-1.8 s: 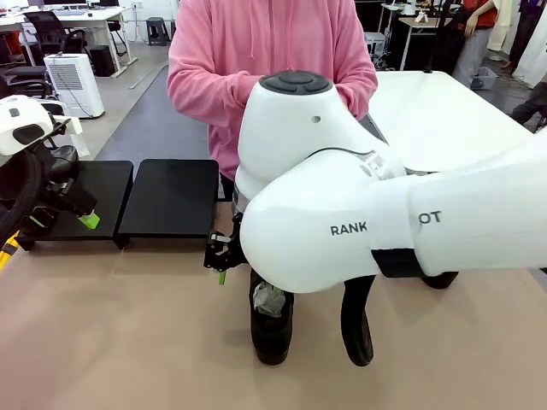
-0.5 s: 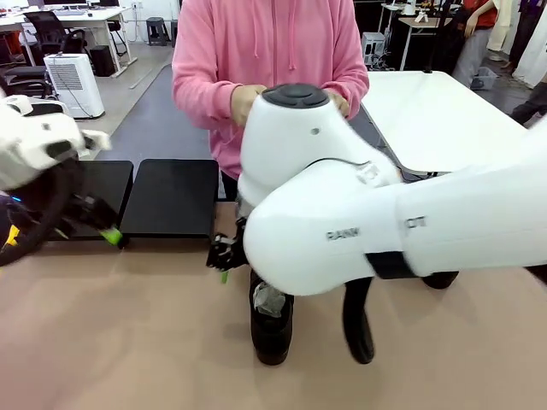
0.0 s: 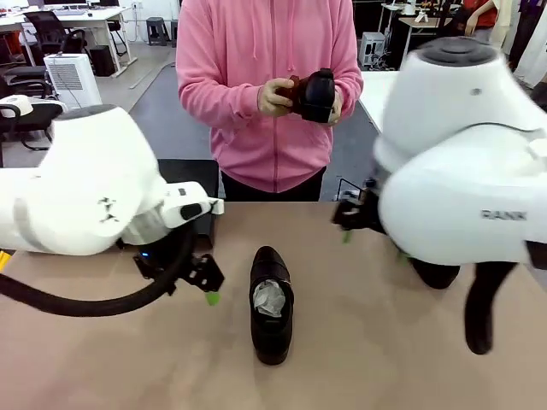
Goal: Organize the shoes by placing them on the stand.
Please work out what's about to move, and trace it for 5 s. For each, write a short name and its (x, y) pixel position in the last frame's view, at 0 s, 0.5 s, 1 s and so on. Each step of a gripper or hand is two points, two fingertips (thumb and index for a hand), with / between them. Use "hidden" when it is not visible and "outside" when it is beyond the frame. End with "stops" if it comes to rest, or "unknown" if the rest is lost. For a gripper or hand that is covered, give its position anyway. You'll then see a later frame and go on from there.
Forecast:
black leather shoe with strap: (272, 305) (272, 305) (272, 305) (272, 305) (272, 305) (272, 305) (267, 302) (232, 267) (161, 201) (115, 178) (99, 179)
black leather dress shoe: (315, 95) (312, 92) (319, 92) (326, 91) (333, 91) (349, 81) (356, 80) (347, 83) (350, 88) (334, 98) (338, 96)
brown wooden shoe brush: (291, 91) (299, 75) (303, 73) (307, 71) (311, 68) (301, 84) (297, 89) (301, 90) (309, 95) (323, 74) (322, 74)
hand on the left: (293, 83)/(292, 103) (302, 64)/(296, 87) (306, 62)/(300, 85) (311, 61)/(305, 83) (315, 59)/(309, 80) (306, 73)/(307, 87) (300, 78)/(302, 96) (309, 79)/(302, 99) (323, 77)/(312, 91) (338, 56)/(326, 68) (335, 52)/(324, 66)
hand on the right: (338, 96)/(331, 118) (337, 93)/(325, 115) (325, 97)/(321, 113) (313, 101)/(317, 111) (301, 104)/(313, 109) (332, 94)/(334, 90) (368, 105)/(348, 93) (365, 100)/(349, 98) (378, 91)/(362, 100) (364, 99)/(350, 109) (368, 101)/(353, 109)
robot's left gripper: (214, 299)/(175, 290) (249, 288)/(203, 285) (256, 304)/(209, 304) (265, 303)/(219, 304) (266, 312)/(233, 312) (259, 316)/(249, 316) (256, 319)/(254, 319) (218, 281)/(216, 281) (134, 212)/(132, 212) (89, 192)/(87, 192) (77, 194)/(75, 194)
robot's right gripper: (399, 260)/(351, 239) (421, 267)/(372, 243) stops

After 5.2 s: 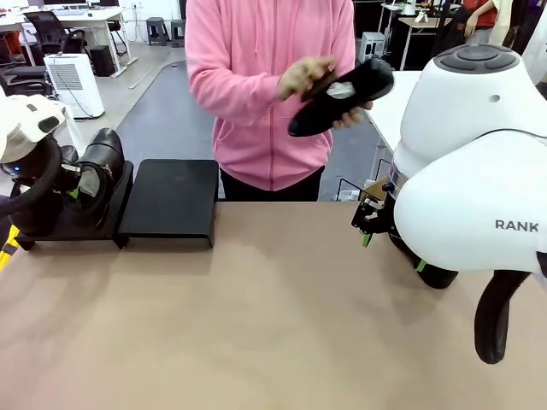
black leather shoe with strap: (95, 179) (91, 180) (94, 184) (97, 188) stops
black leather dress shoe: (340, 97) (338, 96) (340, 92) (342, 88) (350, 84) (345, 91) (343, 93) (333, 97) (335, 106) (340, 115) (337, 119)
brown wooden shoe brush: (319, 82) (323, 74) (315, 83) (307, 91) (311, 91) (303, 93) (298, 94) (304, 83) (312, 90) (314, 104) (315, 102)
hand on the left: (333, 61)/(321, 74) (338, 54)/(328, 66) (325, 66)/(322, 81) (312, 77)/(316, 96) (313, 79)/(320, 99) (309, 85)/(302, 103) (307, 83)/(298, 100) (314, 68)/(304, 84) (326, 72)/(316, 87) (332, 87)/(320, 99) (331, 86)/(320, 98)
hand on the right: (370, 103)/(355, 110) (368, 101)/(352, 108) (363, 103)/(348, 106) (358, 106)/(343, 104) (356, 113)/(341, 102) (356, 117)/(338, 105) (363, 115)/(353, 110) (360, 115)/(352, 114) (363, 116)/(353, 118) (368, 119)/(356, 124) (367, 125)/(353, 130)
robot's left gripper: (74, 194)/(72, 194) (71, 194)/(69, 194) (75, 197)/(73, 197) (82, 193)/(65, 194) (81, 183)/(59, 184) (83, 187)/(61, 188) (84, 186)/(63, 187) (119, 163)/(97, 162) (109, 216)/(89, 220) (112, 235)/(90, 244) (107, 233)/(86, 241)
robot's right gripper: (417, 266)/(369, 242) (417, 266)/(369, 242) (417, 266)/(369, 242) (417, 266)/(369, 242) (417, 266)/(369, 242) (417, 266)/(369, 242) (417, 266)/(369, 242) (417, 266)/(368, 242) (417, 266)/(368, 242) (417, 267)/(369, 244) (464, 222)/(415, 210)

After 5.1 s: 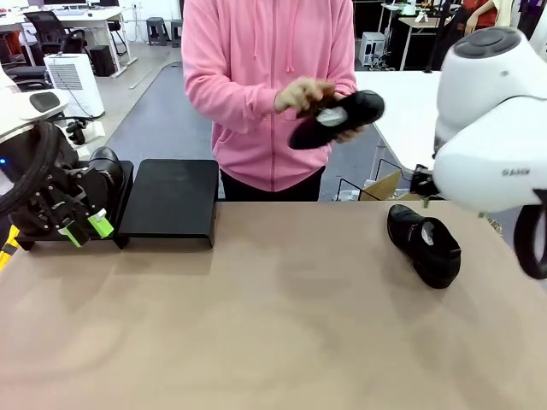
black leather dress shoe: (425, 246) (425, 246) (425, 246) (425, 246) (425, 246) (425, 246) (425, 246) (430, 240) (450, 233) (458, 250) (389, 269)
black leather dress shoe: (336, 120) (327, 111) (329, 109) (331, 108) (327, 107) (320, 115) (323, 122) (346, 124) (397, 153) (444, 214) (457, 239)
brown wooden shoe brush: (315, 101) (317, 88) (305, 97) (292, 107) (294, 108) (246, 123) (233, 130) (245, 133) (257, 134) (254, 135) (253, 137)
hand on the left: (331, 85)/(320, 97) (335, 69)/(322, 83) (315, 81)/(309, 93) (296, 92)/(296, 103) (297, 96)/(301, 114) (247, 112)/(248, 132) (233, 120)/(234, 141) (245, 124)/(247, 145) (257, 126)/(257, 147) (254, 127)/(250, 148) (254, 129)/(248, 151)
hand on the right: (367, 126)/(352, 131) (352, 123)/(340, 126) (352, 128)/(334, 126) (352, 132)/(328, 126) (337, 136)/(321, 129) (332, 110)/(319, 126) (330, 97)/(324, 125) (344, 100)/(338, 131) (389, 132)/(396, 147) (439, 189)/(460, 195) outside
robot's right gripper: (481, 213)/(430, 203) (502, 210)/(454, 211) (489, 222)/(444, 221) (482, 228)/(442, 231) (475, 243)/(437, 246) (462, 252)/(435, 252) (449, 252)/(441, 252) (445, 249)/(442, 248) (474, 232)/(471, 231) (487, 261)/(484, 260) (421, 277)/(418, 276)

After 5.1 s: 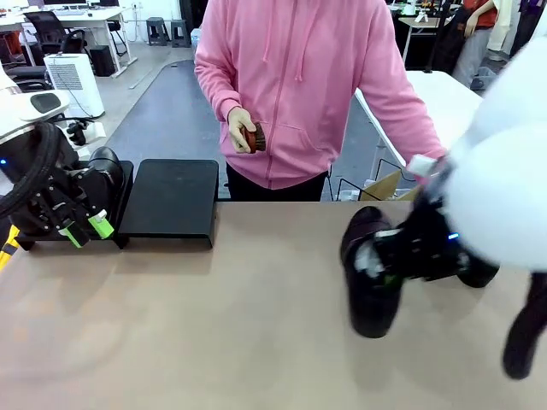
black leather dress shoe: (372, 272) (305, 290) (292, 317) (290, 329) (291, 336) stops
hand on the left: (255, 130)/(249, 151) (253, 130)/(248, 152) (247, 130)/(244, 152) (243, 130)/(242, 152) (242, 132)/(243, 153) (250, 138)/(256, 161) stops
robot's left gripper: (108, 234)/(86, 242) (108, 234)/(86, 242) (108, 234)/(86, 242) (108, 234)/(86, 242) (108, 234)/(86, 242) (107, 234)/(86, 242) (107, 234)/(86, 242) (108, 234)/(86, 242) (142, 262)/(119, 266) (215, 304)/(187, 310) (305, 314)/(275, 316)
robot's right gripper: (400, 282)/(397, 281) (326, 303)/(323, 302) (306, 331)/(303, 330) (313, 344)/(307, 343) (330, 340)/(299, 337) (348, 326)/(298, 318) (347, 331)/(298, 324) (347, 330)/(297, 323) (392, 274)/(343, 259) (467, 255)/(419, 229) (455, 251)/(407, 227)

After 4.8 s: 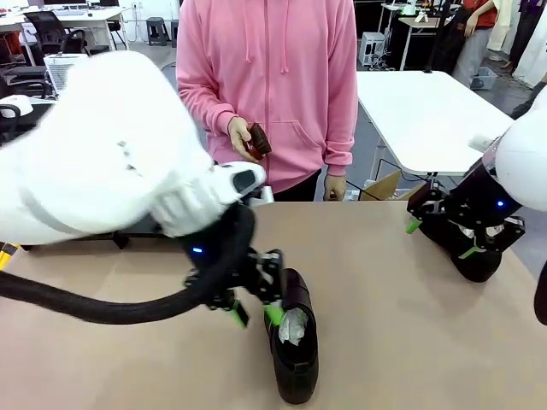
black leather dress shoe: (291, 336) (291, 336) (291, 336) (291, 336) (291, 336) (292, 333) (294, 329) (256, 292) (182, 223) (155, 197) (149, 193)
robot's left gripper: (280, 317)/(250, 321) (321, 312)/(291, 313) (328, 332)/(298, 331) (331, 332)/(302, 331) (335, 342)/(308, 341) (319, 342)/(313, 342) (316, 342)/(314, 342) (291, 294)/(288, 294) (198, 221)/(196, 221) (167, 192)/(166, 192) (153, 180)/(151, 180)

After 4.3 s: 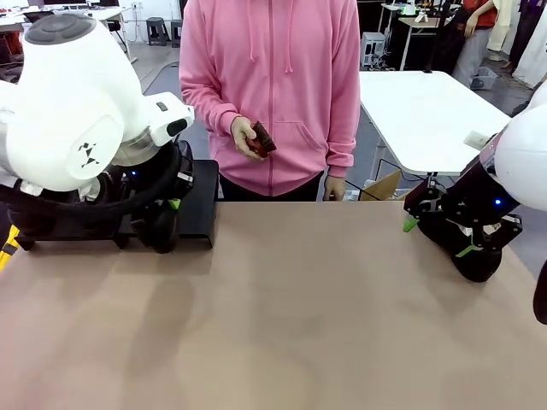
black leather dress shoe: (157, 198) (151, 194) (146, 191) (141, 188) (140, 190) (143, 189) (143, 189) (143, 189) (161, 189) (166, 190) (166, 190)
robot's left gripper: (176, 203)/(174, 203) (155, 180)/(154, 180) (154, 181)/(152, 180) (153, 186)/(152, 185) (152, 191)/(150, 190) (160, 187)/(145, 184) (162, 182)/(145, 178) (163, 185)/(146, 181) (198, 172)/(181, 168) (236, 153)/(217, 149) (218, 184)/(199, 181)

